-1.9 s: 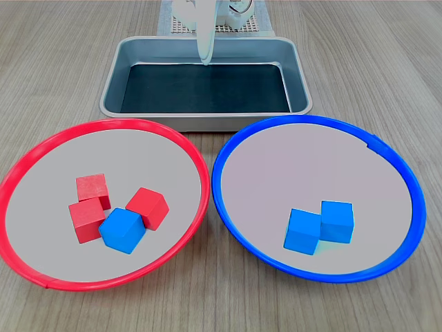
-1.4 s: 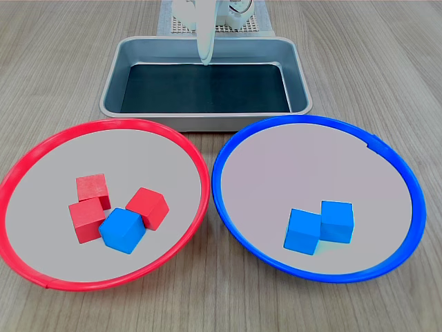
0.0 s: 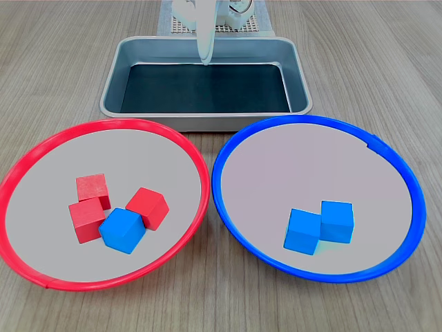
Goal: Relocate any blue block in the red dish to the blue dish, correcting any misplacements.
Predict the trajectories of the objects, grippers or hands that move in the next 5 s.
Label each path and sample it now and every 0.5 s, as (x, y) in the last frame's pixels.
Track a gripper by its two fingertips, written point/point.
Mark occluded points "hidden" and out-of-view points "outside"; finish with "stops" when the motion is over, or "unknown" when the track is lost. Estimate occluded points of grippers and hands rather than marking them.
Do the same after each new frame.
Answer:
blue cube: (122, 230) (122, 230) (122, 230) (122, 230) (122, 230) (122, 230) (122, 231) (122, 232) (119, 237) (120, 215) (136, 146)
white robot gripper: (204, 59)/(206, 64) (193, 28)/(197, 33) (158, 73)/(164, 77) (122, 147)/(130, 145) (91, 193)/(109, 181) (78, 222)/(105, 196) (90, 235)/(113, 204) (98, 246)/(119, 212) (97, 250)/(119, 219) (100, 217)/(123, 198) (117, 142)/(139, 135)

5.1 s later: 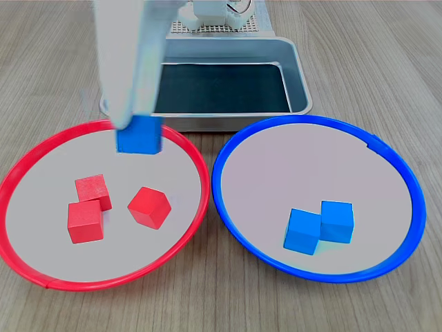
blue cube: (139, 132) (267, 104) (303, 162) (300, 182) (298, 194) stops
white robot gripper: (120, 127)/(142, 122) (260, 102)/(262, 98) (301, 165)/(296, 152) (302, 181)/(295, 168) (270, 150)/(266, 140) (207, 65)/(209, 64) (212, 56)/(213, 59) (215, 52)/(216, 58) (215, 57)/(217, 63) stops

